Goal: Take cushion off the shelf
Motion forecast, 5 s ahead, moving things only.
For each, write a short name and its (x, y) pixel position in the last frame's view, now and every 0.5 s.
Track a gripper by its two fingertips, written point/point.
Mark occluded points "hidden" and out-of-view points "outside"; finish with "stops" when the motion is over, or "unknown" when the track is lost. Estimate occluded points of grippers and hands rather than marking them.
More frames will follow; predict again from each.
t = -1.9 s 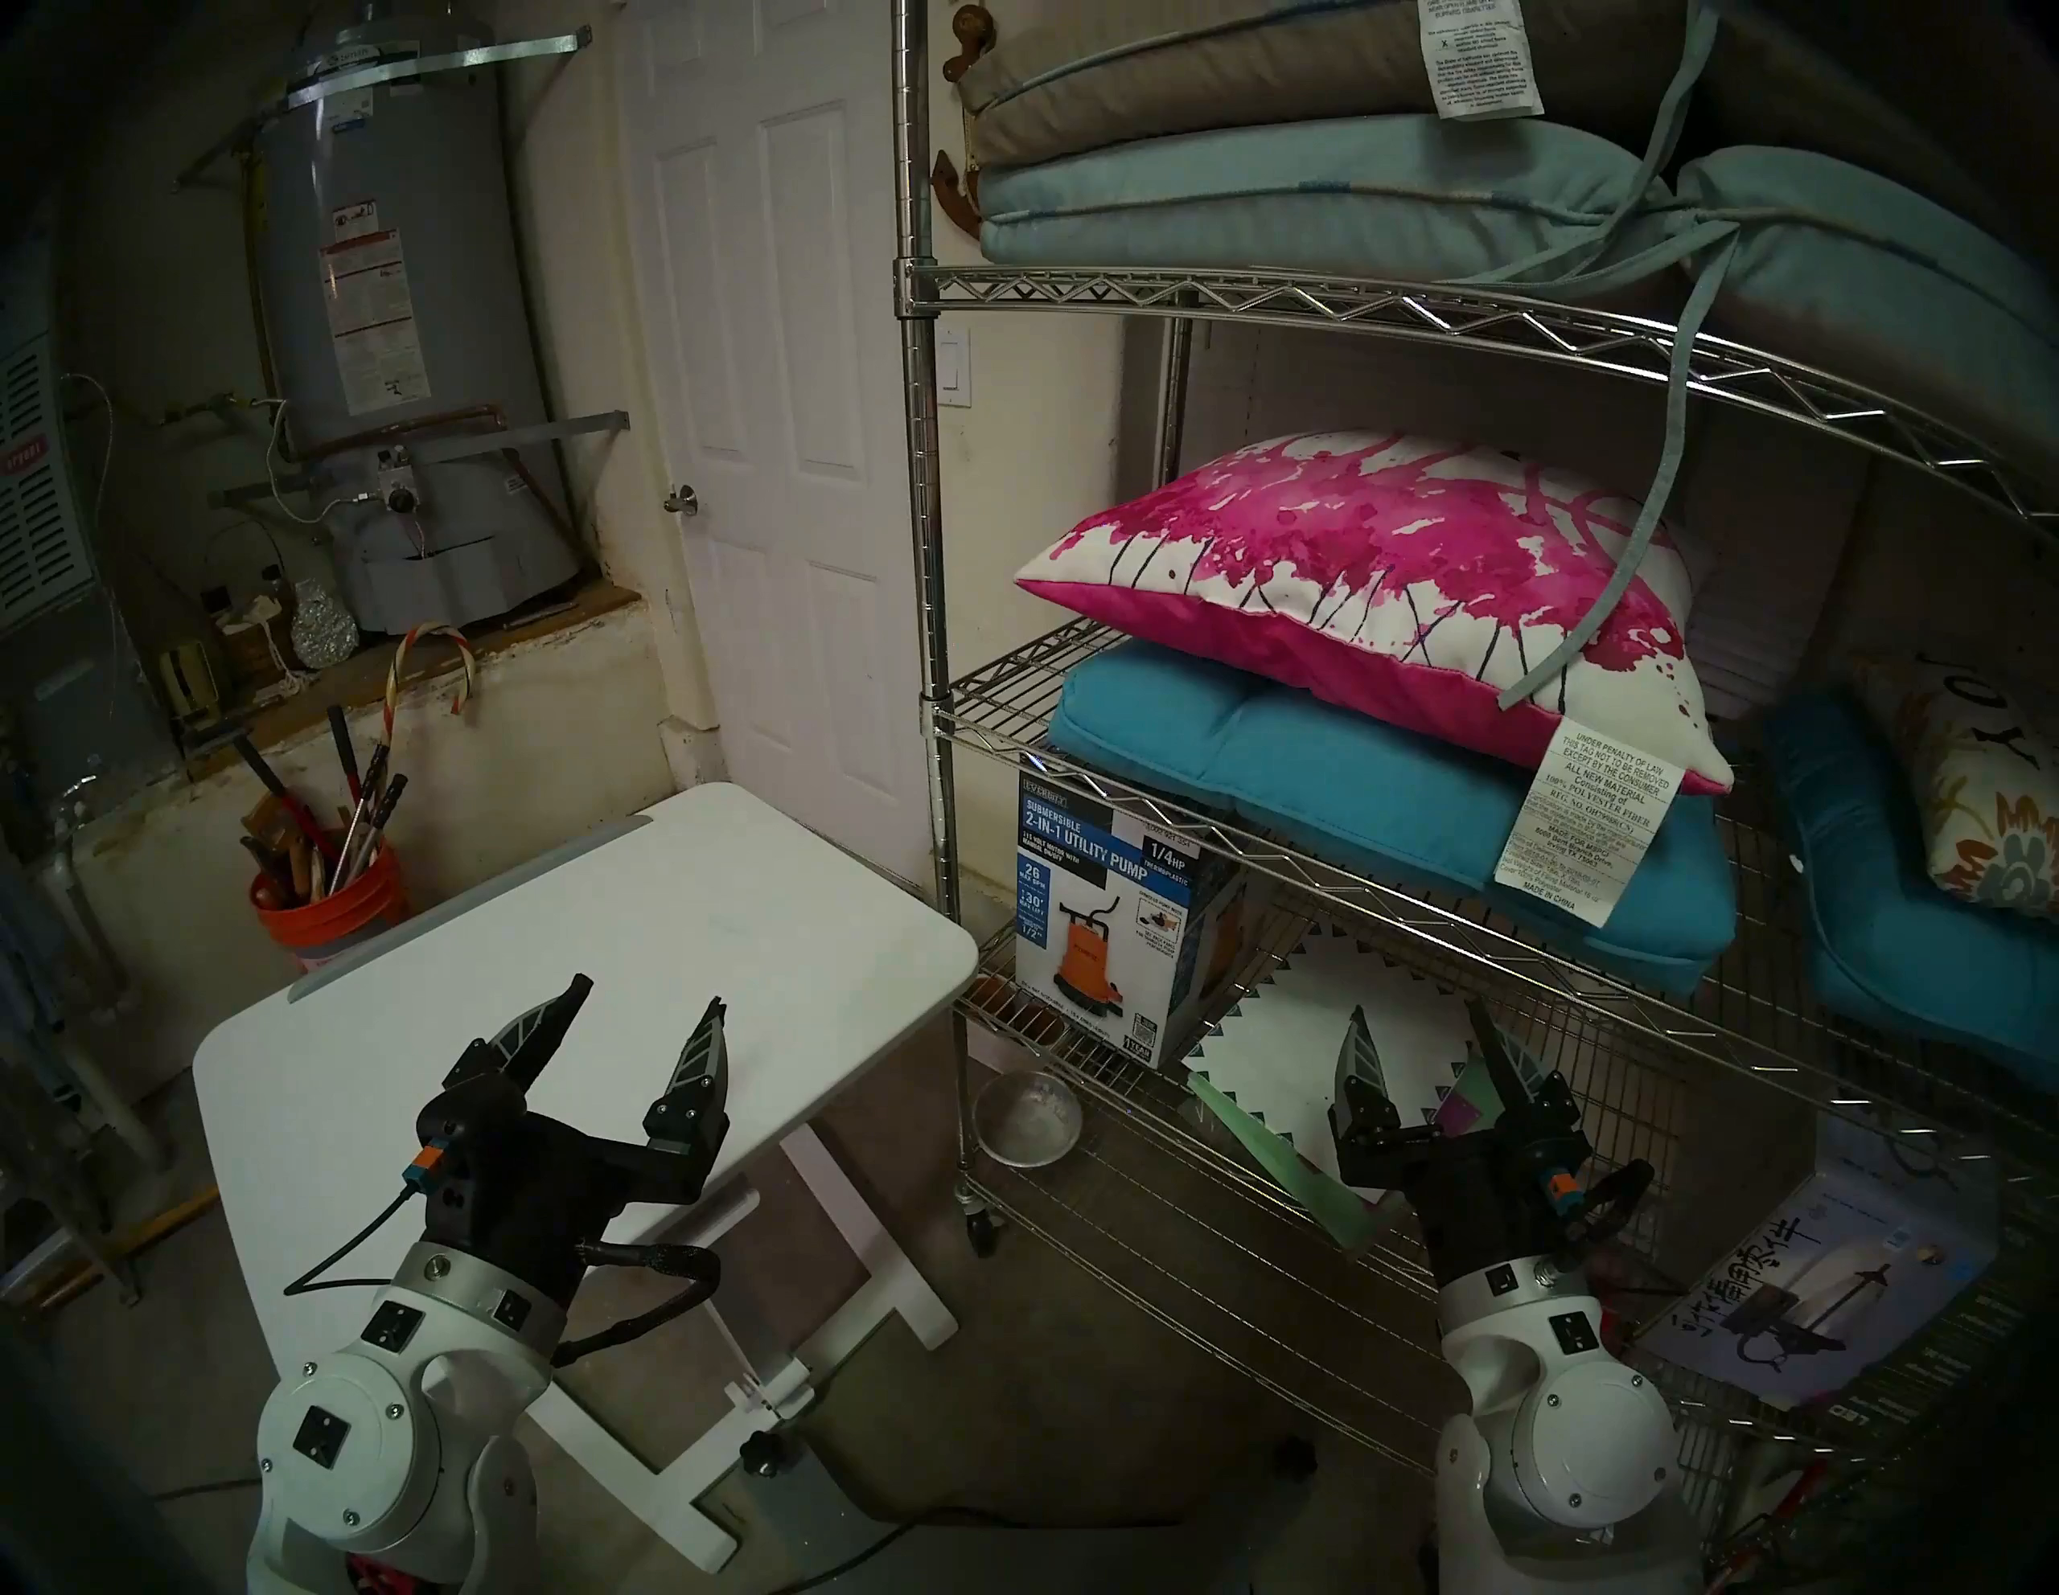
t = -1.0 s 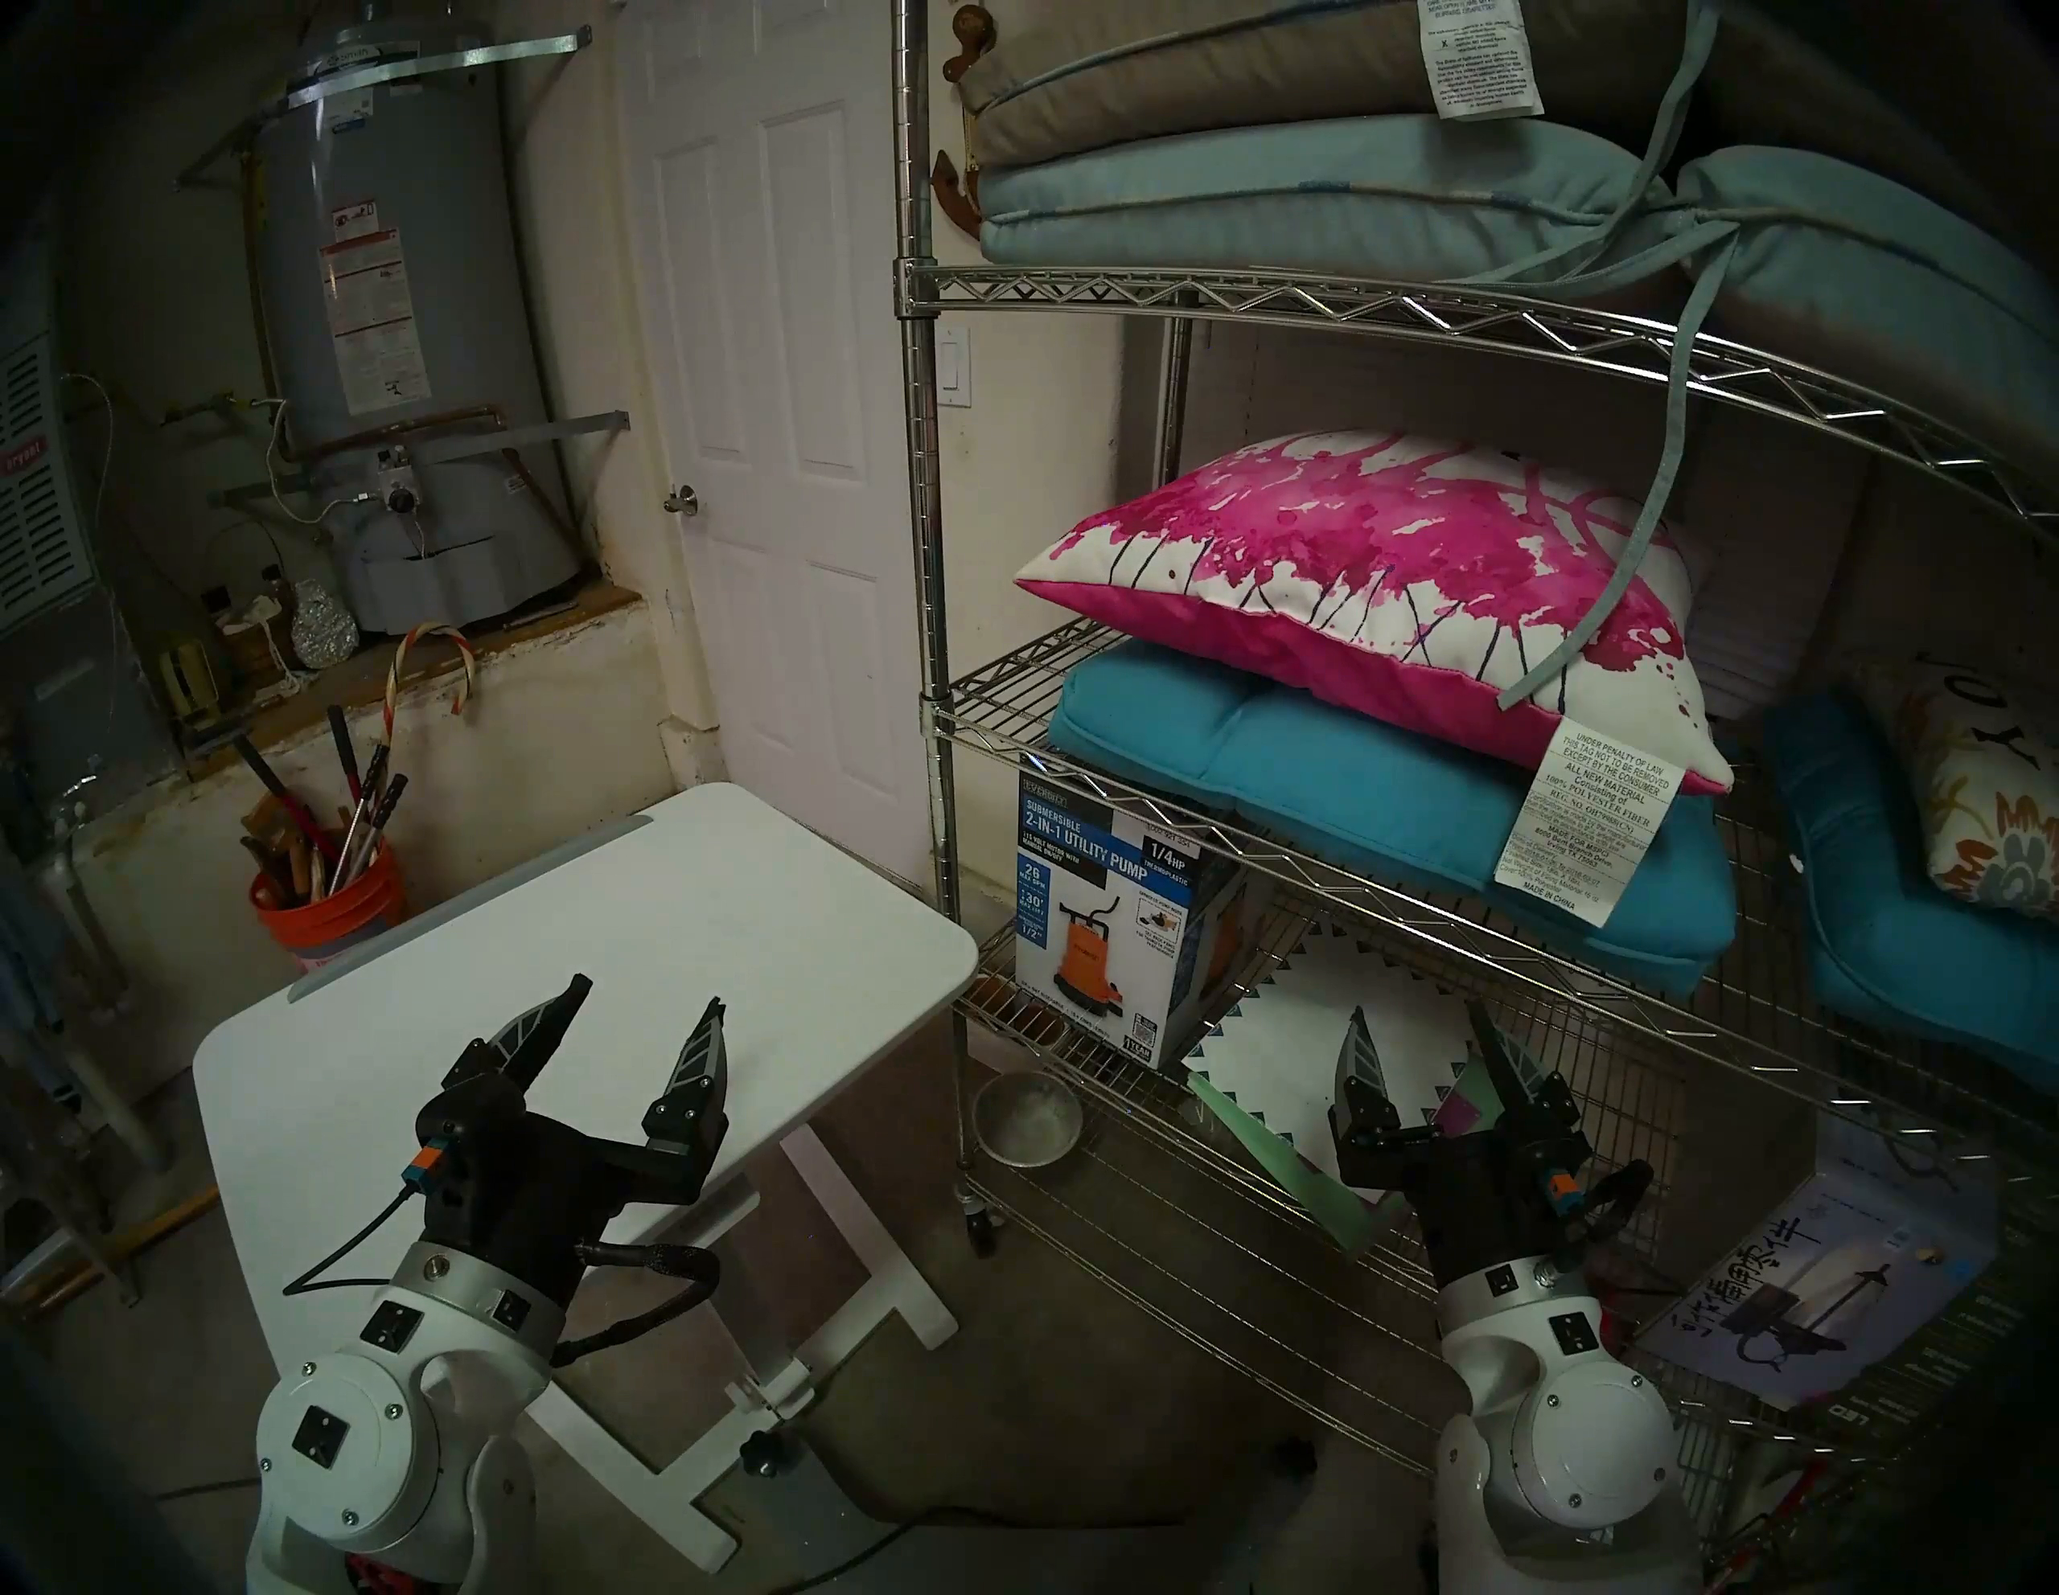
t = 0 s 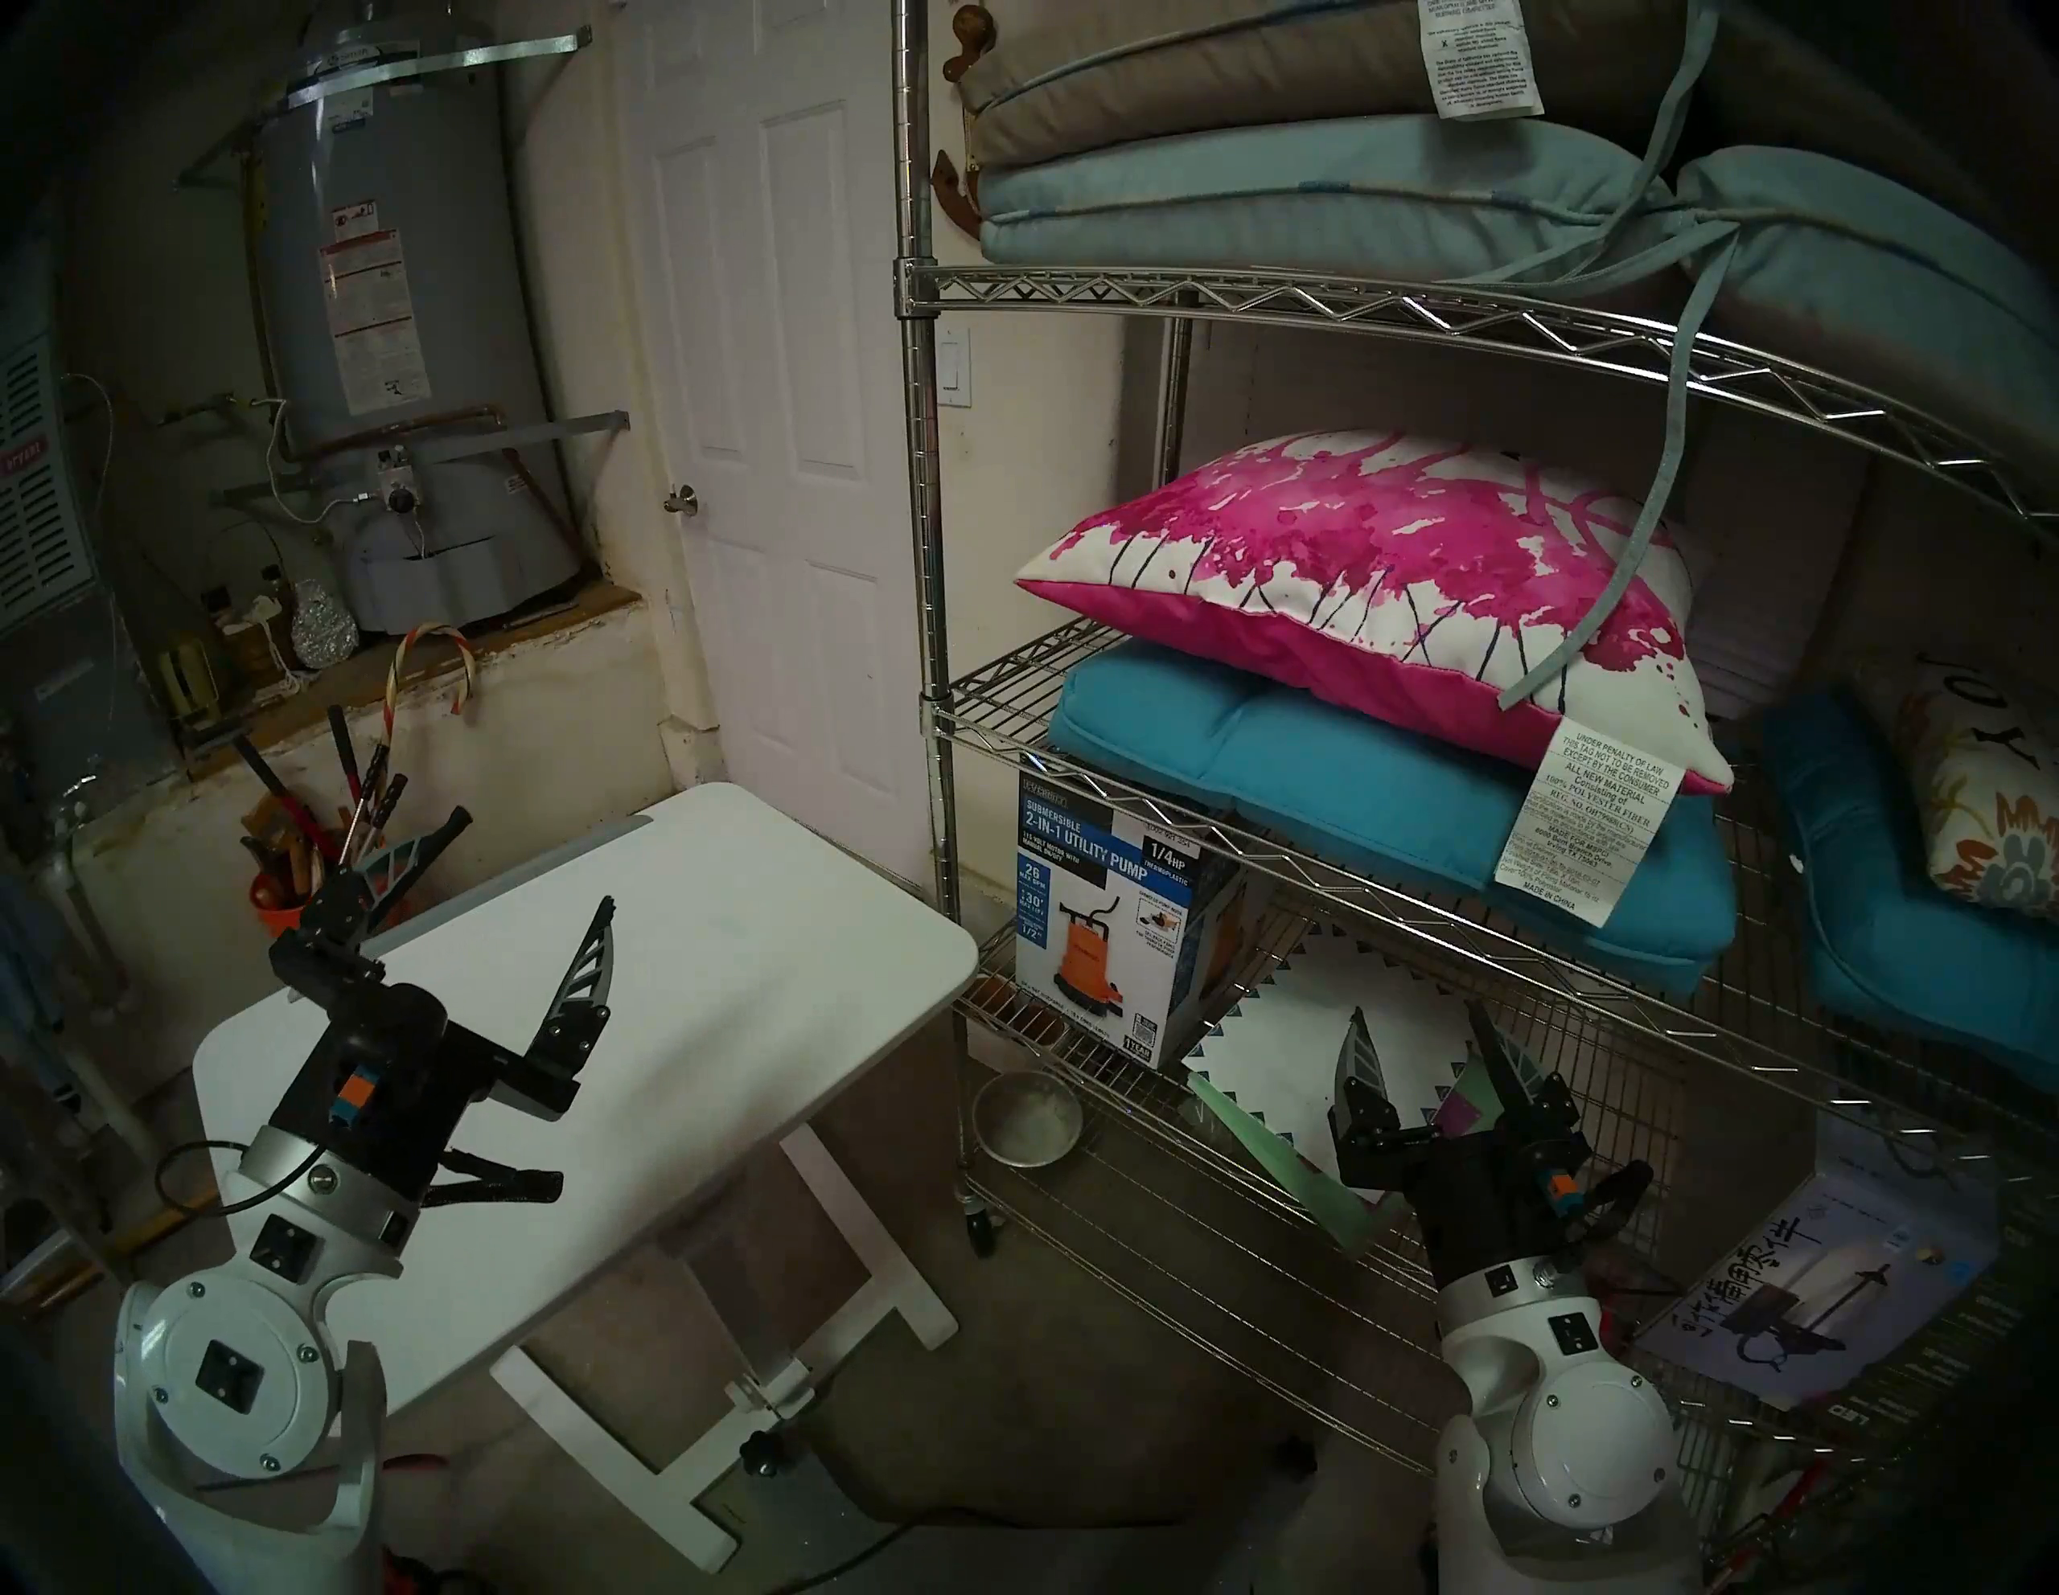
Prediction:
robot's left gripper: (470, 819)/(608, 895) (596, 700)/(716, 803) (657, 616)/(757, 733) (716, 587)/(779, 708) (771, 582)/(816, 698) (808, 561)/(845, 672) (859, 543)/(887, 651) (928, 525)/(949, 629) (1003, 501)/(1018, 604) (1068, 475)/(1079, 576) (1138, 484)/(1140, 581)

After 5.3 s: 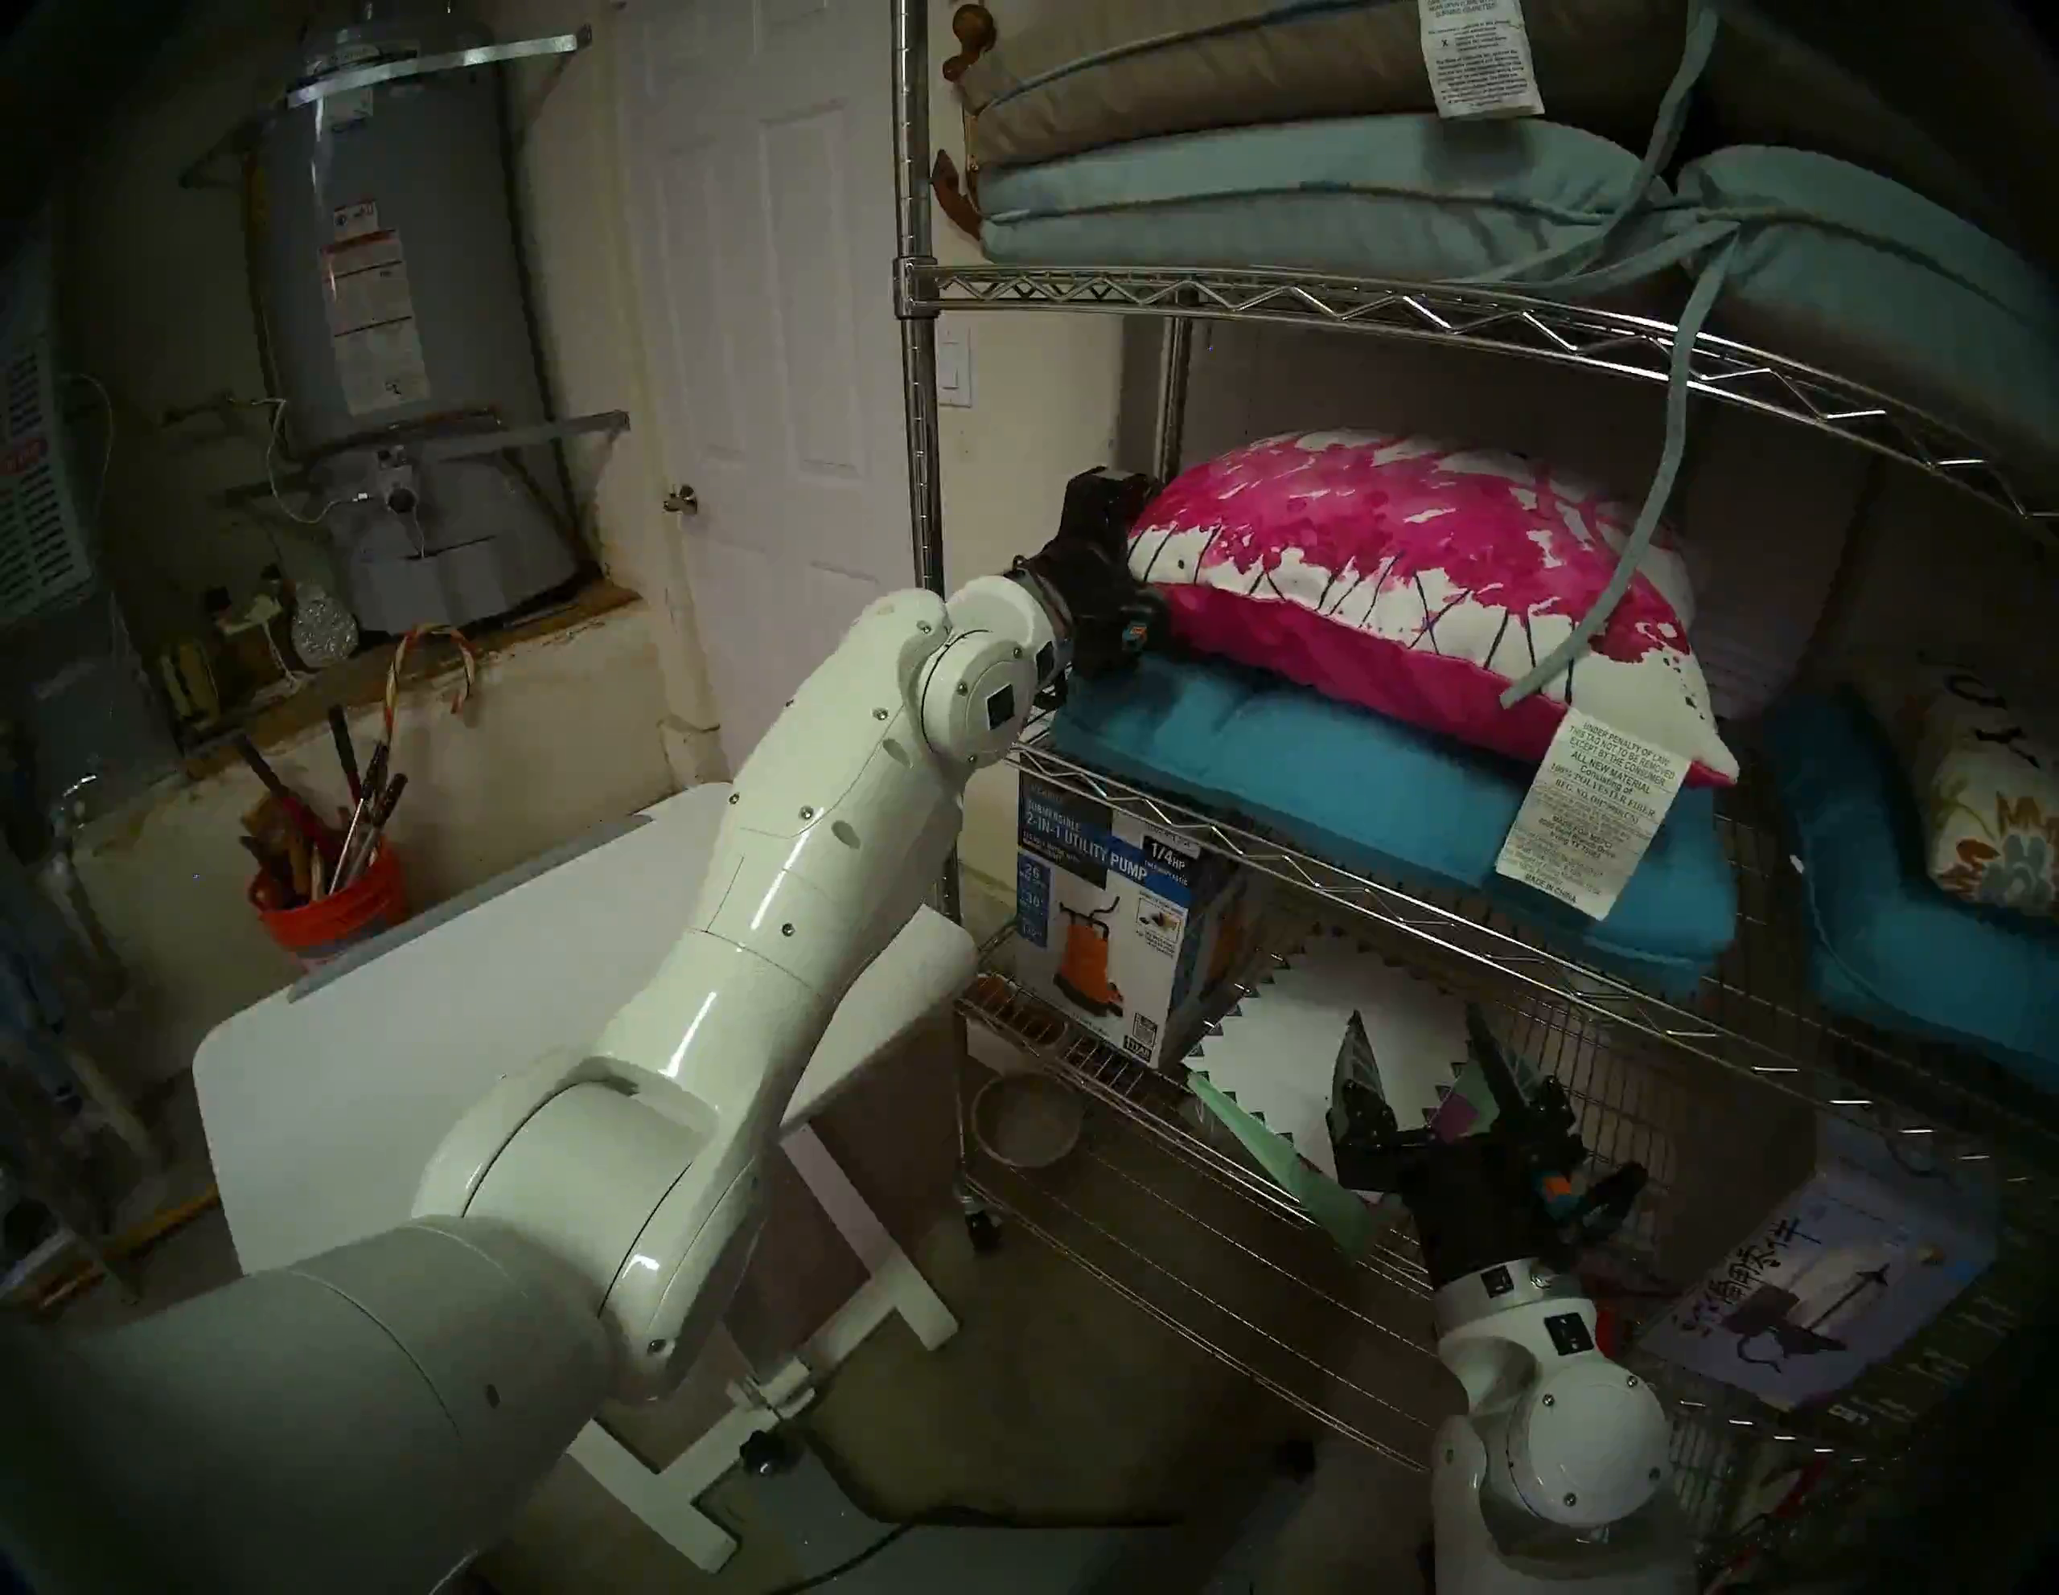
robot's right gripper: (1462, 1018)/(1352, 1018) (1463, 1017)/(1353, 1017) (1464, 1017)/(1353, 1017) (1464, 1017)/(1353, 1017) (1464, 1018)/(1353, 1017) (1440, 974)/(1323, 981) (1486, 872)/(1345, 899) (1610, 849)/(1451, 888) (1722, 762)/(1563, 818) (1715, 703)/(1580, 780) (1729, 692)/(1622, 785)

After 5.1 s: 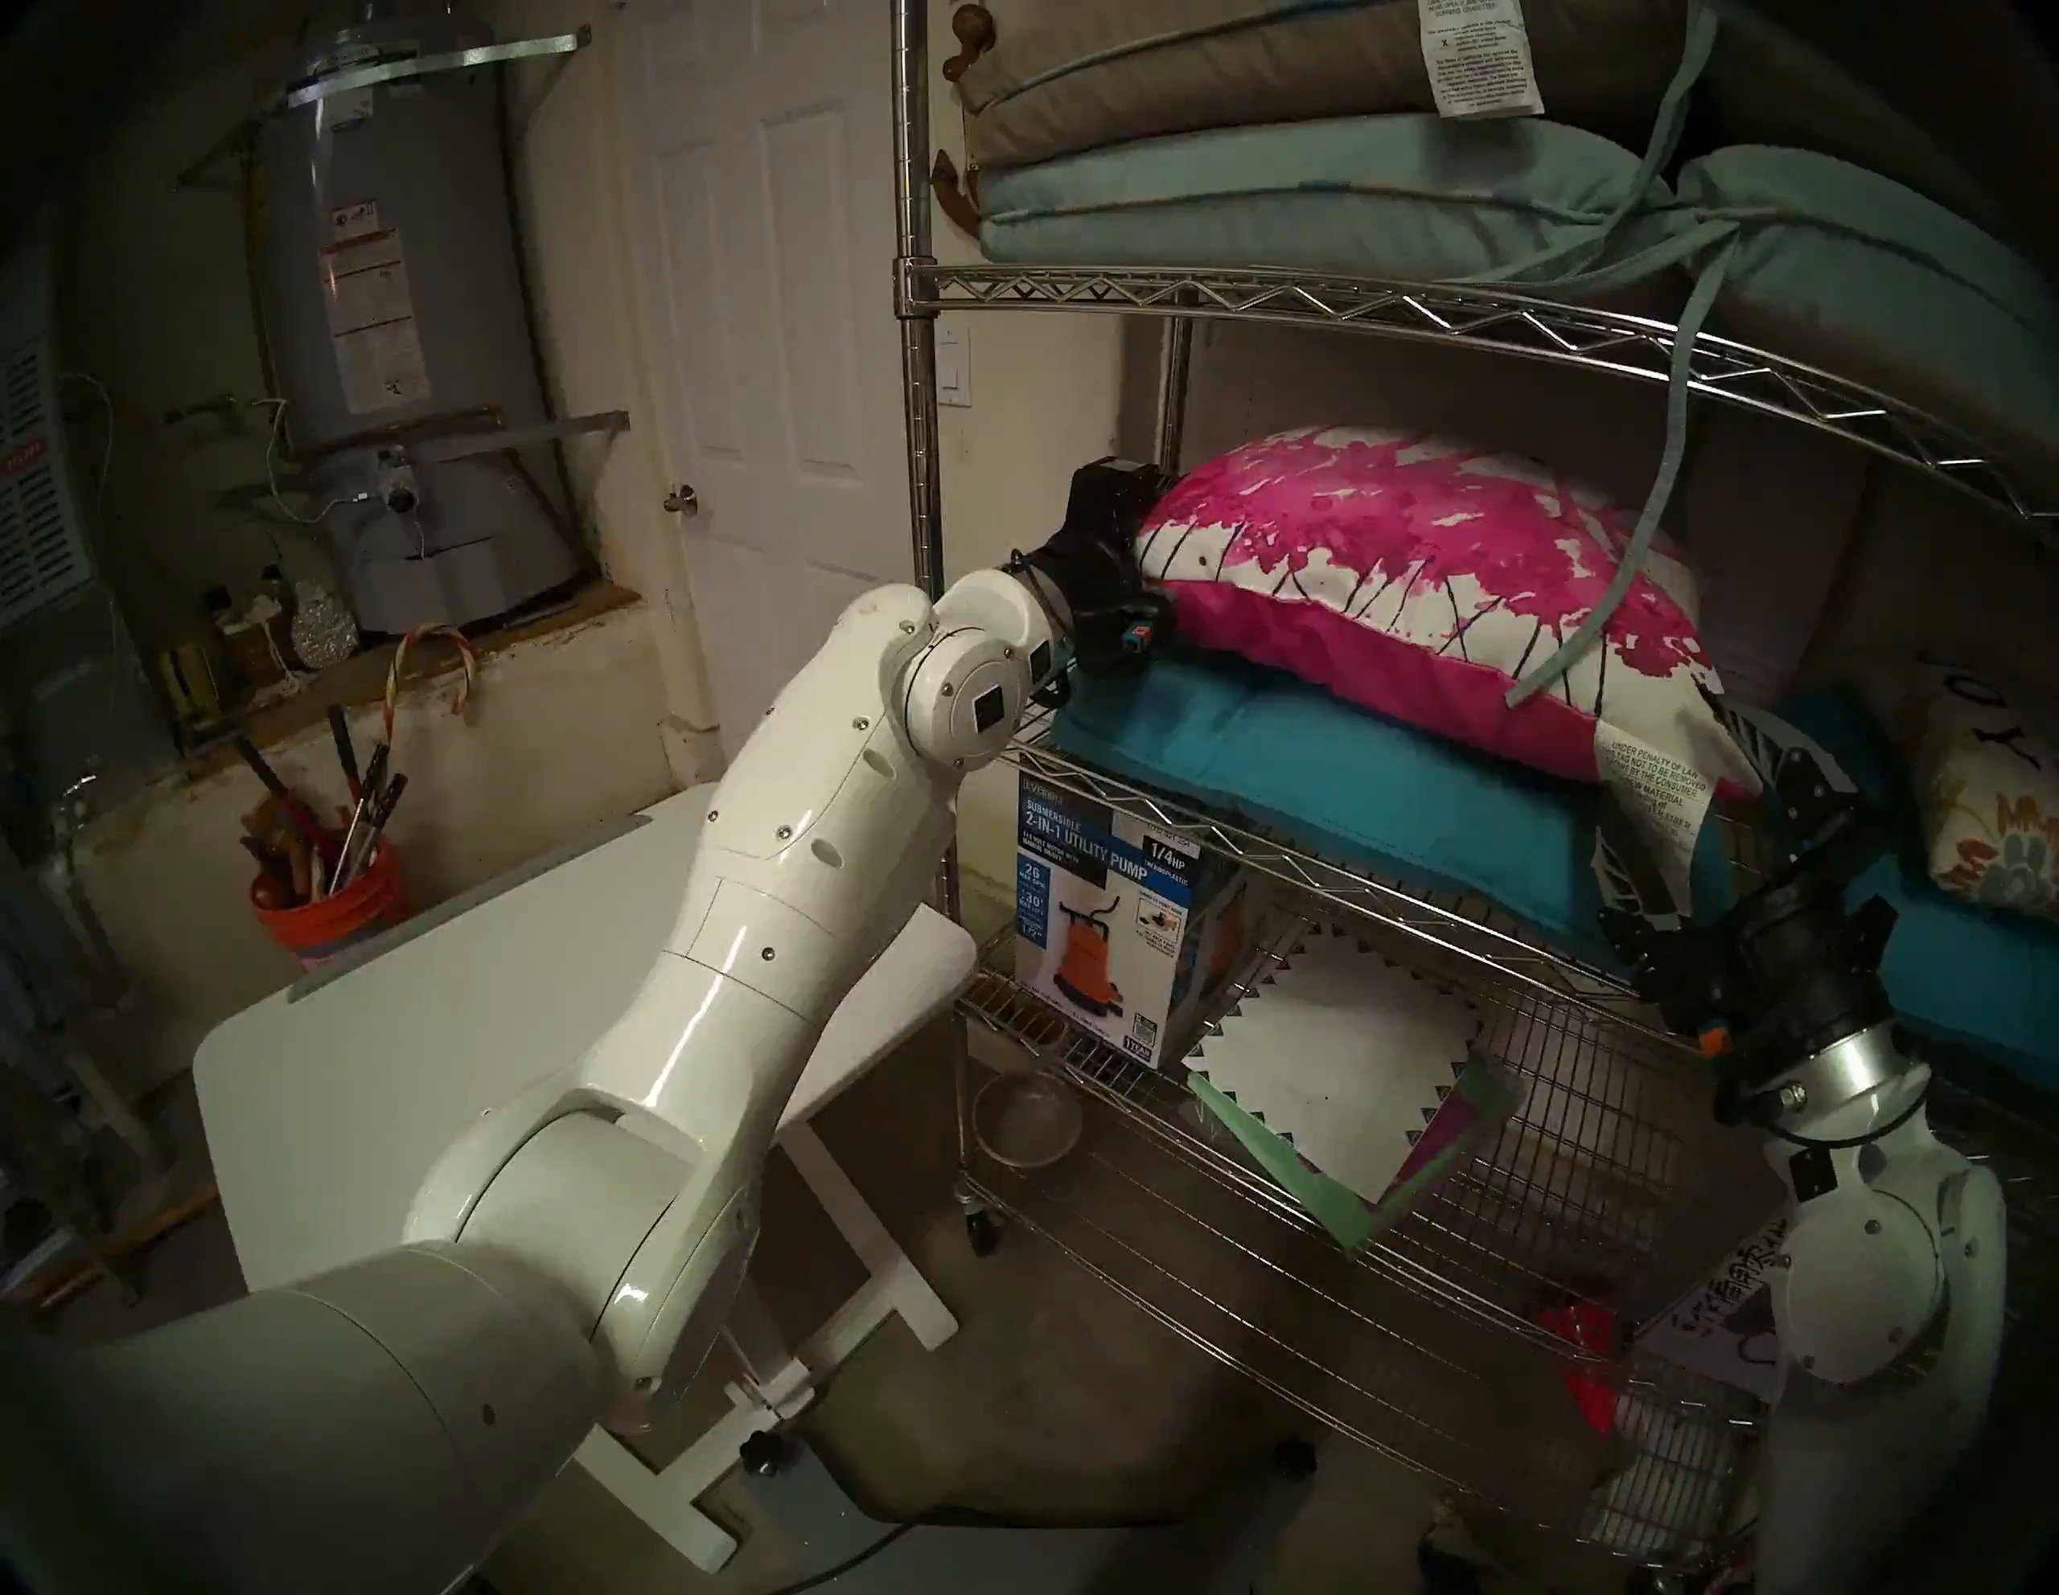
robot's left gripper: (1186, 475)/(1181, 577) (1186, 475)/(1181, 577) (1186, 475)/(1181, 577) (1186, 475)/(1181, 577) (1185, 475)/(1180, 577) (1193, 483)/(1188, 578) (1193, 532)/(1192, 549) (1194, 508)/(1193, 527) (1189, 463)/(1186, 483) (1159, 450)/(1157, 471) (1160, 445)/(1158, 467)
robot's right gripper: (1716, 699)/(1611, 794) (1688, 718)/(1594, 820) (1699, 682)/(1616, 791) (1680, 672)/(1605, 779) (1661, 649)/(1587, 753) (1616, 702)/(1606, 716) (1599, 746)/(1589, 757) (1565, 738)/(1554, 751) (1544, 724)/(1531, 736) (1507, 716)/(1493, 728) (1493, 729)/(1478, 741)

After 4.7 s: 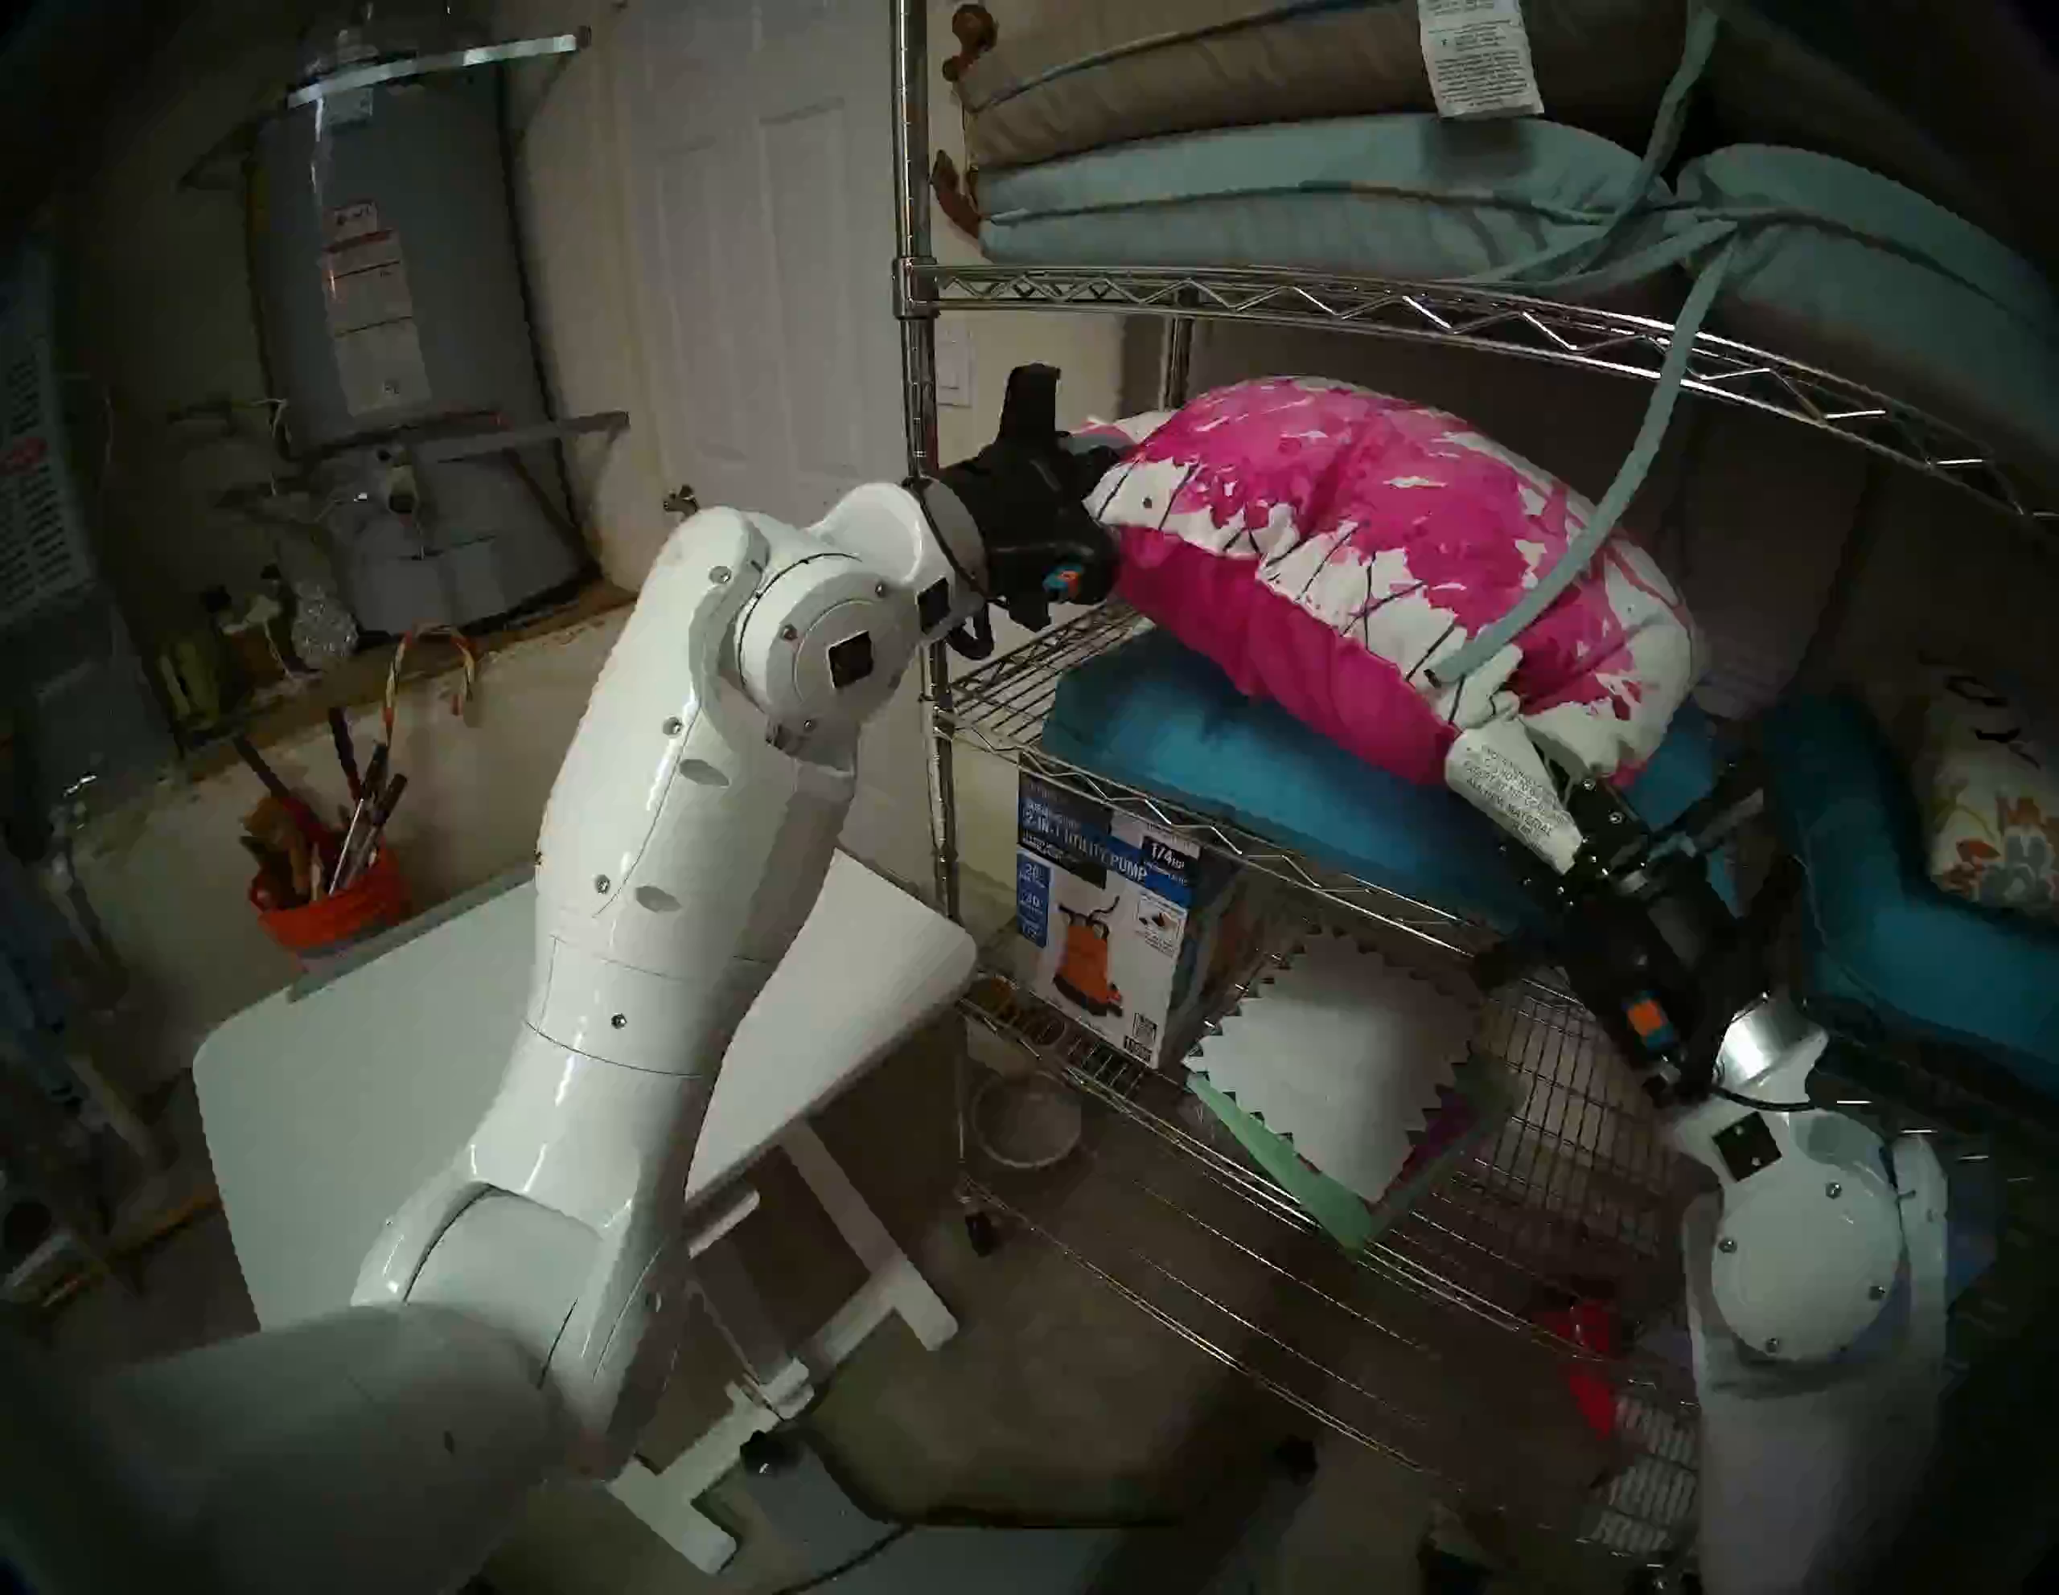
pink flamingo cushion: (1387, 582) (1412, 589) (1439, 590) (1445, 599) (1368, 634) (1290, 669) (1245, 707) (1206, 727) (1151, 738) (1076, 736) (984, 738)
robot's left gripper: (1154, 445)/(1152, 467) (1191, 452)/(1187, 475) (1291, 430)/(1285, 455) (1280, 380)/(1275, 408) (1178, 355)/(1175, 385) (1032, 361)/(1032, 391) (913, 397)/(915, 426) (842, 399)/(846, 426) (796, 384)/(799, 412) (745, 367)/(750, 395) (689, 350)/(694, 378)
robot's right gripper: (1490, 719)/(1476, 731) (1540, 735)/(1524, 746) (1587, 766)/(1570, 776) (1526, 808)/(1509, 818) (1385, 883)/(1367, 894) (1210, 978)/(1192, 991) (1121, 1028)/(1104, 1043) (1040, 1050)/(1024, 1066) (964, 1068)/(950, 1086) (905, 1079)/(893, 1097) (867, 1071)/(857, 1089)

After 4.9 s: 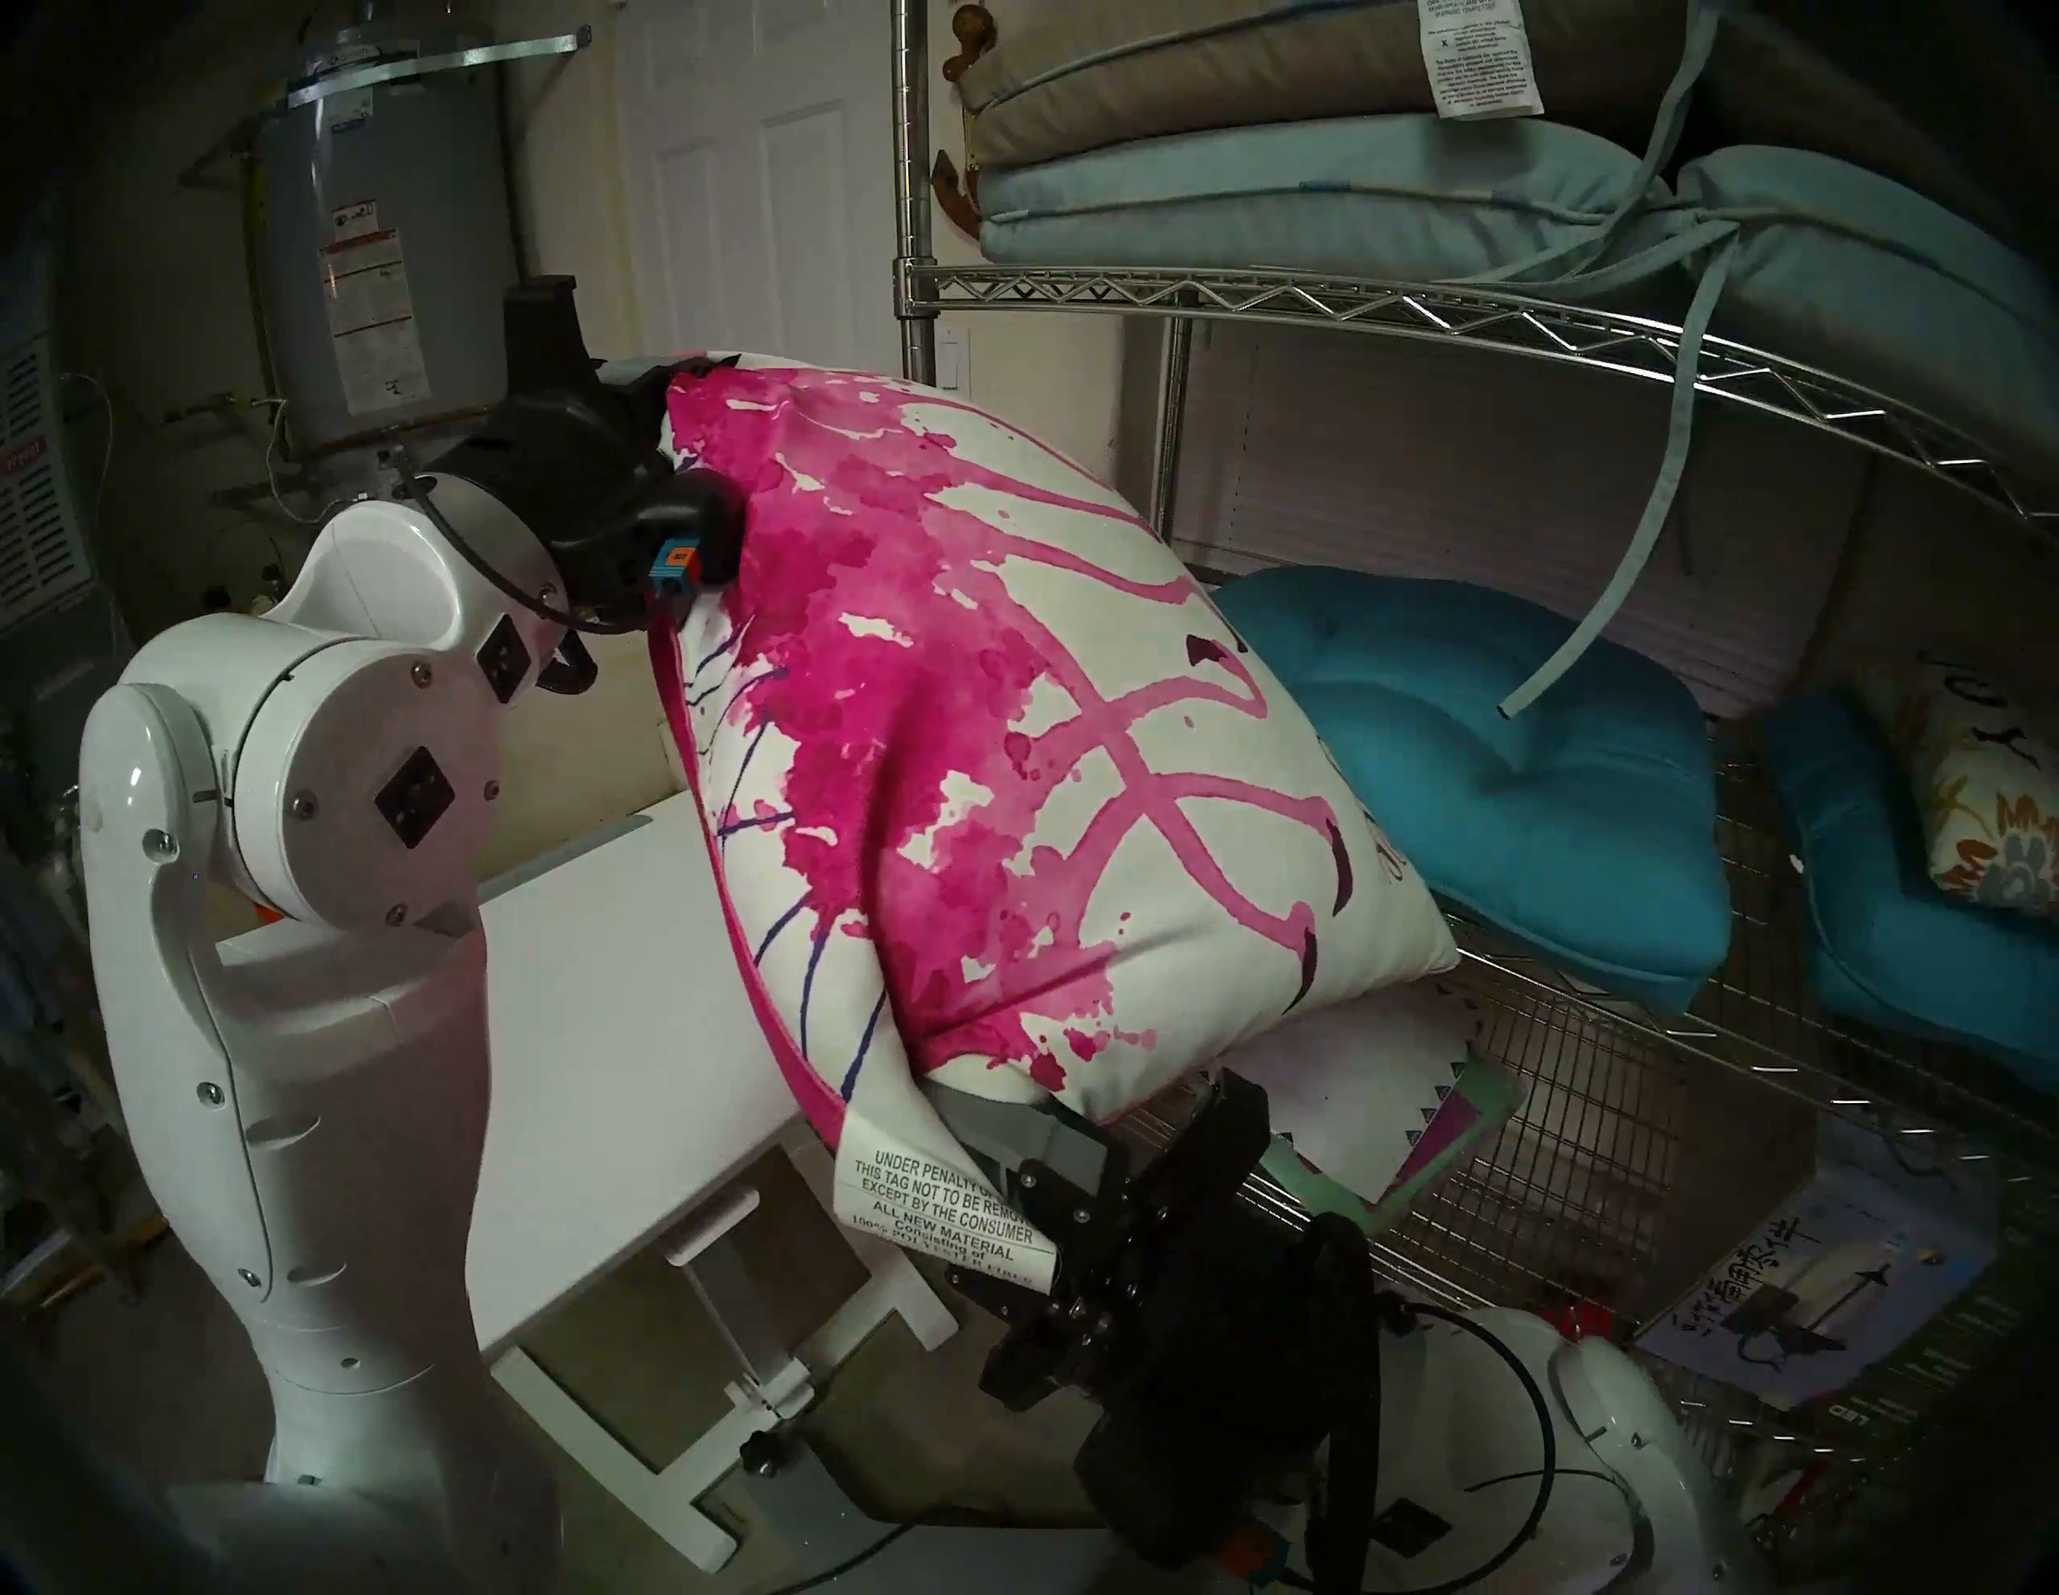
pink flamingo cushion: (1007, 736) (891, 746) (822, 764) (753, 781) (689, 797) (621, 842) (547, 888) (501, 929) (498, 962) (506, 989) (509, 1002)
robot's left gripper: (703, 353)/(707, 381) (646, 344)/(652, 371) (625, 350)/(630, 377) (566, 355)/(571, 382) (467, 386)/(473, 412) (383, 462)/(389, 487) (273, 549)/(279, 572) (212, 623)/(218, 644) (198, 708)/(204, 727) (195, 788)/(201, 805) (217, 848)/(224, 864)
robot's right gripper: (874, 1073)/(864, 1091) (837, 1070)/(828, 1089) (798, 1087)/(791, 1106) (776, 1093)/(769, 1112) (744, 1097)/(738, 1116) (693, 1129)/(689, 1147) (633, 1151)/(630, 1168) (543, 1166)/(543, 1181) (458, 1169)/(460, 1183) (384, 1197)/(388, 1210) (363, 1235)/(368, 1246)

